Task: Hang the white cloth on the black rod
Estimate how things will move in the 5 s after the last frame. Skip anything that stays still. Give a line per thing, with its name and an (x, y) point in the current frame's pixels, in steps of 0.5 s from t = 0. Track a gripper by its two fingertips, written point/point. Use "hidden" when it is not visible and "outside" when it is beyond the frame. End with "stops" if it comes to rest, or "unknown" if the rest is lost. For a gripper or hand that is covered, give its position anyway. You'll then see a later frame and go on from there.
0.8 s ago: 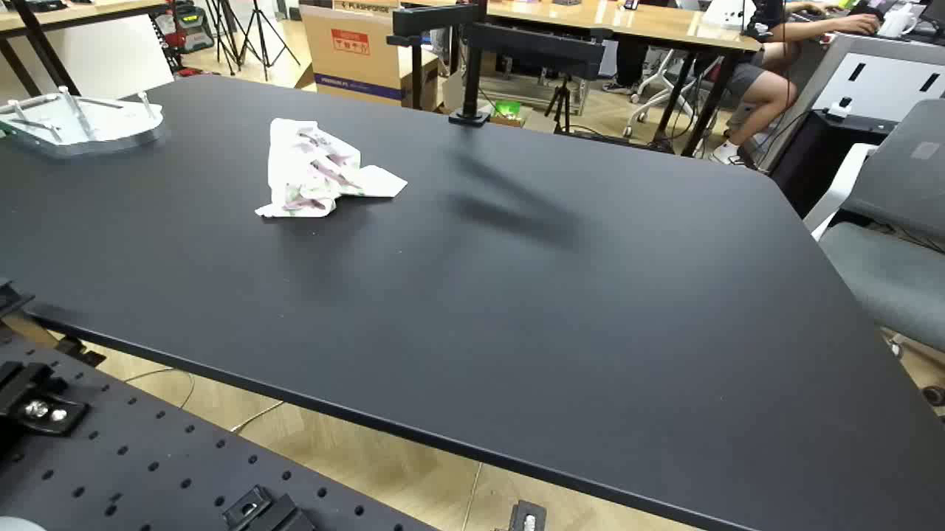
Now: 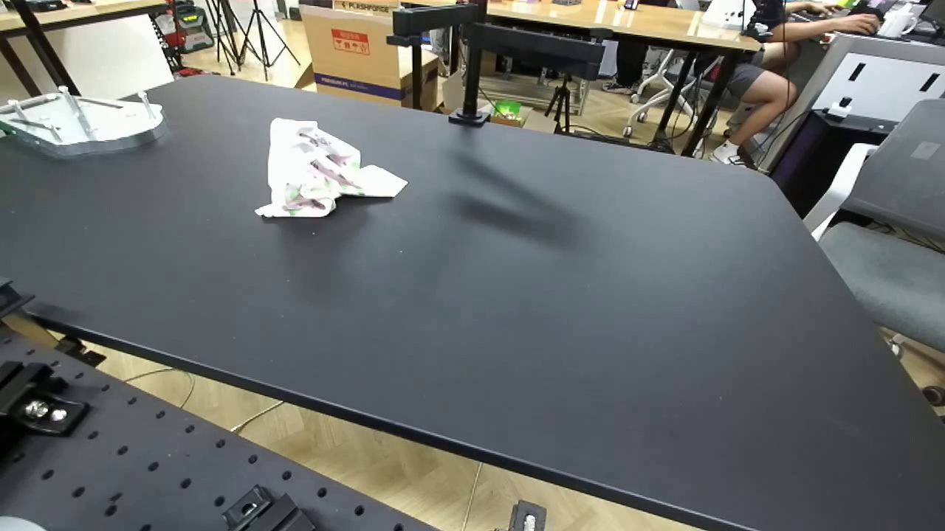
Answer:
black robot gripper: outside outside outside outside (255, 25)/(325, 40) (285, 54)/(338, 73) (262, 92)/(301, 112) (237, 110)/(278, 131) (245, 121)/(297, 138) (269, 128)/(323, 140) (282, 146)/(319, 151)

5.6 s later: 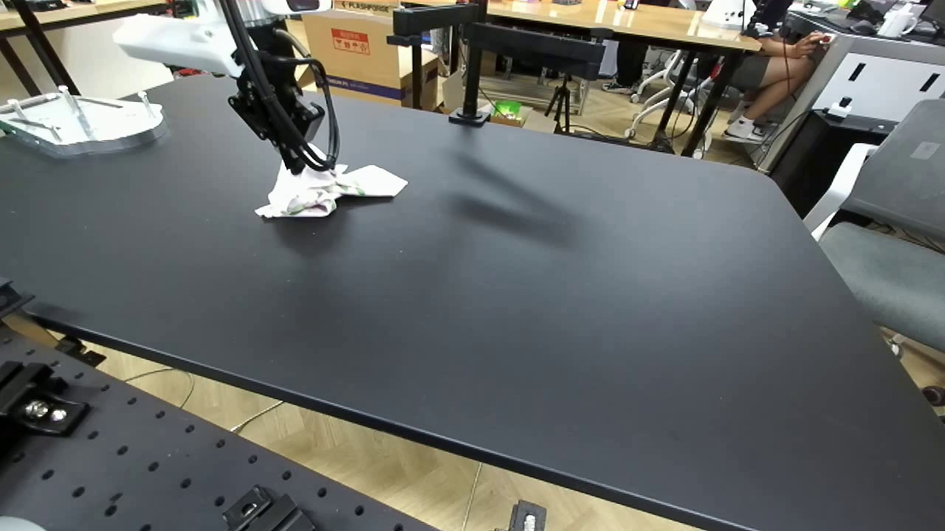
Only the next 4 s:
white patterned cloth: (317, 183) (313, 175) (303, 107) (333, 37) (383, 8) (404, 18) (406, 36) stops
black robot gripper: (294, 171)/(306, 167) (286, 141)/(297, 137) (288, 43)/(297, 39) outside outside outside outside outside outside

